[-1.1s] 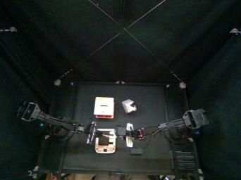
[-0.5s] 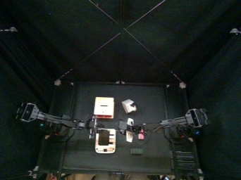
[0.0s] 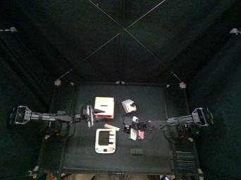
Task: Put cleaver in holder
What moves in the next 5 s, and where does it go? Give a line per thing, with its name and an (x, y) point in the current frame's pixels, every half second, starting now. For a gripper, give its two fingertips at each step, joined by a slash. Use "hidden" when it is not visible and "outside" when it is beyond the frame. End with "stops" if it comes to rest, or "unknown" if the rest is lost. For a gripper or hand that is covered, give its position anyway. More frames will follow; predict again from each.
toy cleaver: (115, 129) (122, 120) (128, 113) (131, 110) stops
robot's left gripper: (104, 111)/(105, 119) (101, 100)/(103, 106) (101, 101)/(103, 105) stops
robot's right gripper: (123, 133)/(123, 130) (129, 123)/(130, 123) (135, 116)/(135, 115) (138, 113)/(138, 112) (138, 113)/(139, 112) (137, 113)/(138, 113) (137, 114)/(138, 114) (137, 114)/(138, 113) (136, 113)/(137, 112) (135, 112)/(136, 111) (134, 111)/(135, 110)

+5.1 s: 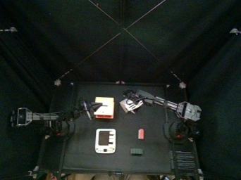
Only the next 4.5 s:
robot's right gripper: (133, 111)/(136, 109) (131, 110)/(136, 107) (131, 108)/(133, 106) (131, 110)/(137, 105) (134, 114)/(139, 110) (135, 112)/(137, 111) (134, 109)/(136, 108) (134, 110)/(135, 109) (132, 109)/(133, 108) (130, 108)/(132, 106)

